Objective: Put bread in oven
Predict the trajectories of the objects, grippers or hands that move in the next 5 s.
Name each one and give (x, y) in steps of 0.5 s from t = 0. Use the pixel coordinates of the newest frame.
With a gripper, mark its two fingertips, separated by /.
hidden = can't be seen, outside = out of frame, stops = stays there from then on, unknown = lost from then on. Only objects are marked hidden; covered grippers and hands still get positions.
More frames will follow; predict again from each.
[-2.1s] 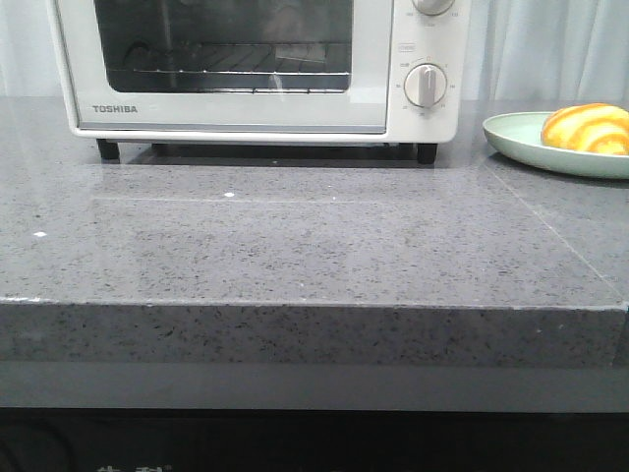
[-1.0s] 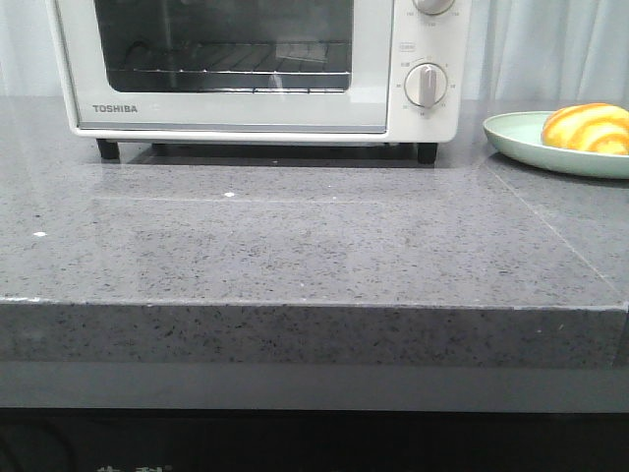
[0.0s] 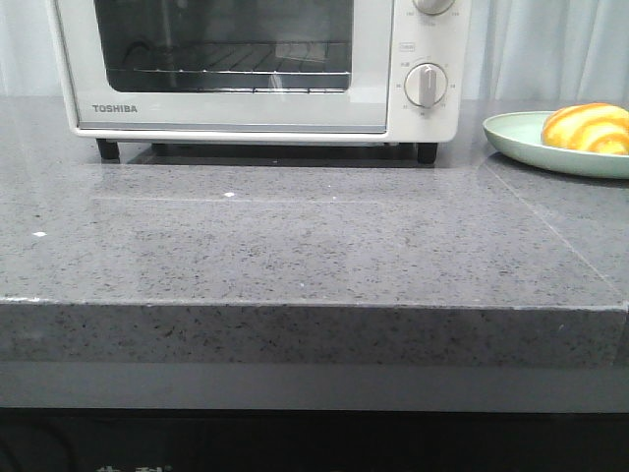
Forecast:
toaster oven door with glass window: (226, 61) (226, 61) (226, 61) (226, 61) (226, 61) (225, 62) (220, 97) (214, 140) (210, 166) stops
robot's right gripper: outside outside outside outside outside outside outside outside outside (607, 105)/outside (566, 154)/outside

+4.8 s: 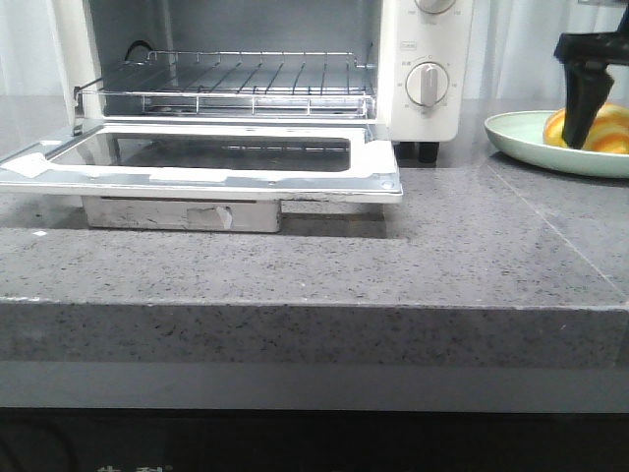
yellow croissant bread: (592, 130) (596, 110) (606, 65) (619, 1) (605, 0) (278, 2) (270, 22) (264, 38) (260, 52) (262, 56) (264, 58)
robot's right gripper: (573, 139)/outside (580, 150)/(620, 153) (605, 54)/outside outside outside/(580, 15) (264, 17)/(326, 36) (256, 39)/(304, 39) (252, 56)/(296, 54) (249, 75)/(293, 71) (237, 55)/(311, 51) (312, 6)/(397, 2)

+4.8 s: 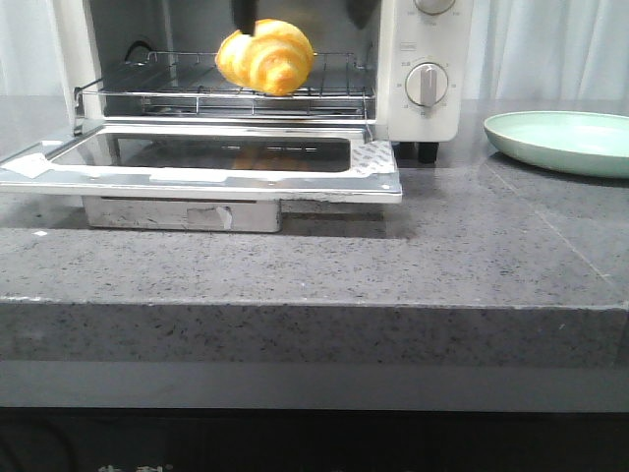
robot's right gripper: (253, 21)/(336, 17) outside outside outside outside stops

